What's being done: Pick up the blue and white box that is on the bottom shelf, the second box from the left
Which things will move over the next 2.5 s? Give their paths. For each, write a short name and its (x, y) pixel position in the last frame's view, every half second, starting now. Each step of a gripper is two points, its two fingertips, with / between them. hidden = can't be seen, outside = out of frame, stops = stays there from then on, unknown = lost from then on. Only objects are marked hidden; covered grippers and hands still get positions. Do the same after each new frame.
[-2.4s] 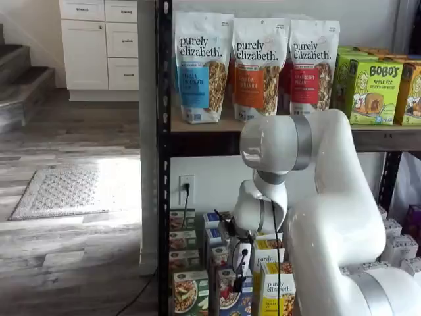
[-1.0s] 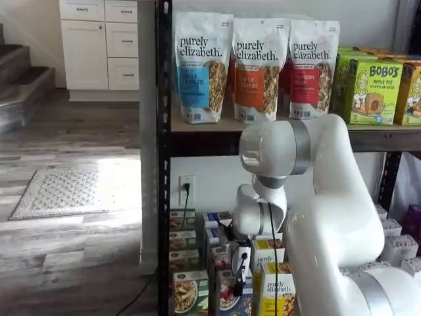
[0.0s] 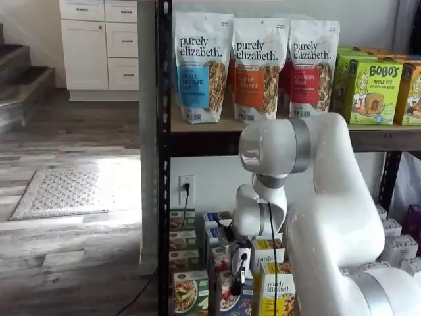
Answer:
blue and white oatmeal box: (235, 297) (236, 297) (237, 297) (238, 299) (239, 304) (239, 311)
robot gripper: (236, 295)/(236, 287) (237, 294)/(237, 287) (238, 294)/(238, 287) (239, 295)/(239, 288) (240, 302)/(239, 294) (238, 309)/(237, 301)

